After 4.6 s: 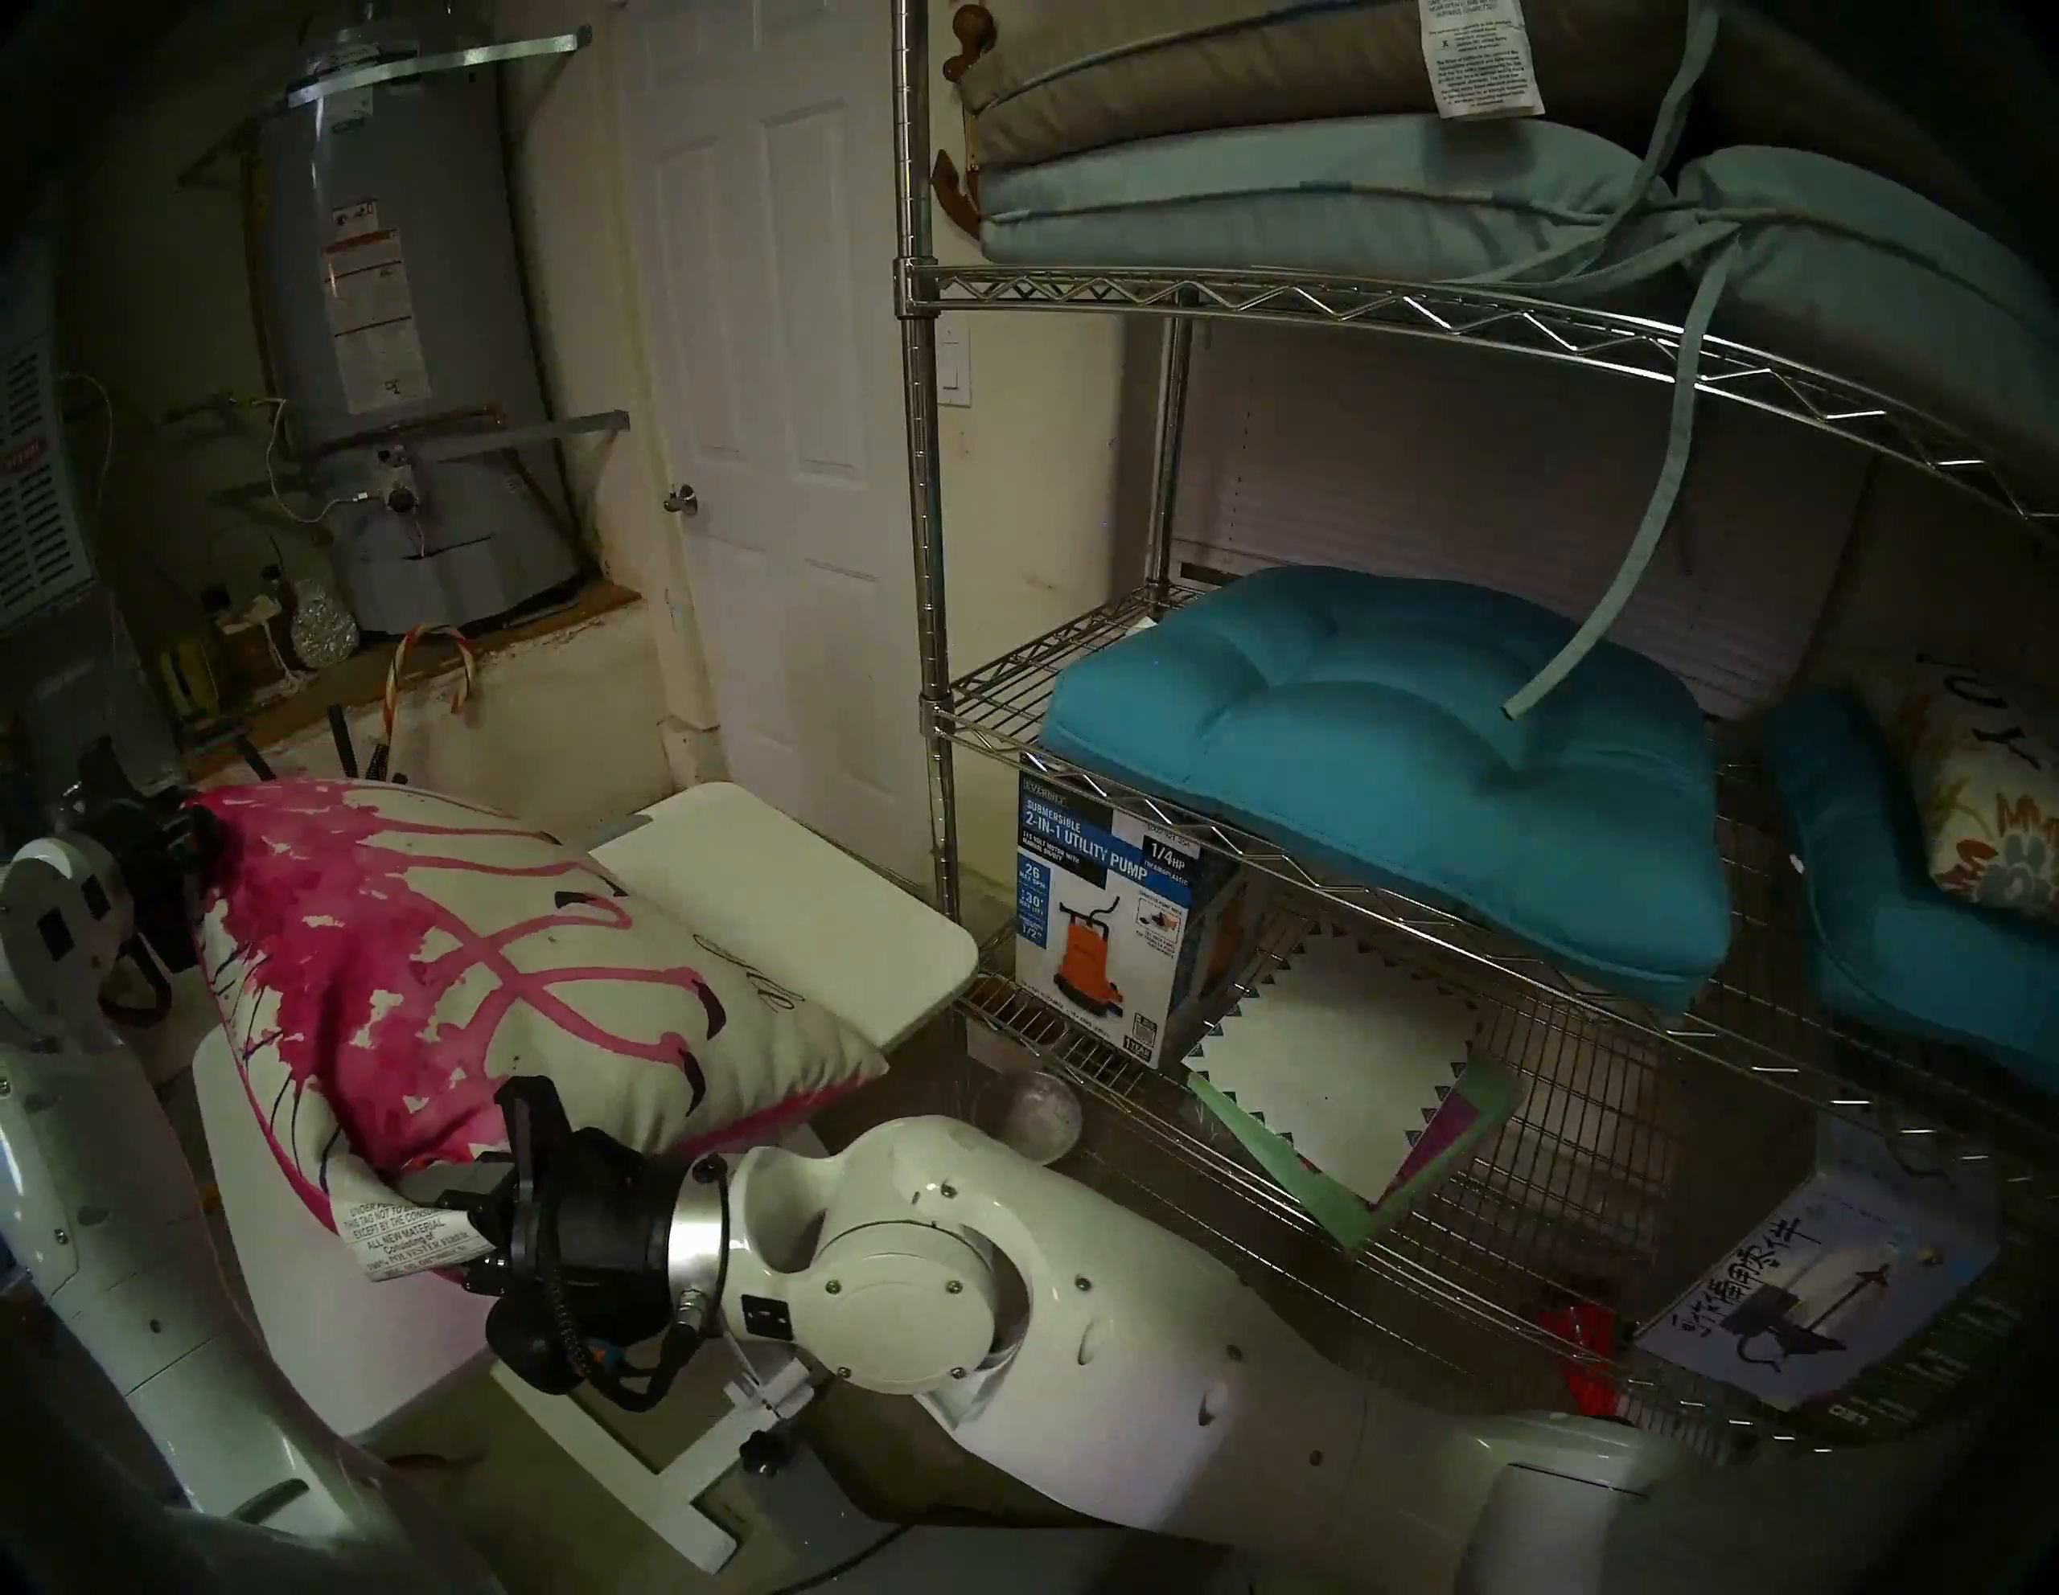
pink flamingo cushion: (508, 994) (509, 1004) (510, 1015) (511, 1026) (495, 1032) (479, 1039) (487, 1023) (529, 987) (555, 936) (562, 984) (562, 1013)
robot's left gripper: (199, 805)/(206, 822) (220, 857)/(228, 873) (234, 891)/(242, 906) (229, 947)/(237, 961) (221, 977)/(228, 990) (214, 976)/(222, 990) (226, 964)/(233, 977) (260, 961)/(268, 974) (289, 952)/(296, 965) (291, 959)/(298, 973) (292, 973)/(299, 987)
robot's right gripper: (376, 1206)/(381, 1219) (358, 1241)/(364, 1252) (348, 1260)/(355, 1270) (334, 1272)/(360, 1311) (294, 1256)/(362, 1350) (237, 1202)/(293, 1308) (275, 1113)/(305, 1231) (428, 1025)/(436, 1142) (587, 913)/(578, 1026) (786, 776)/(756, 887) (916, 774)/(882, 888)

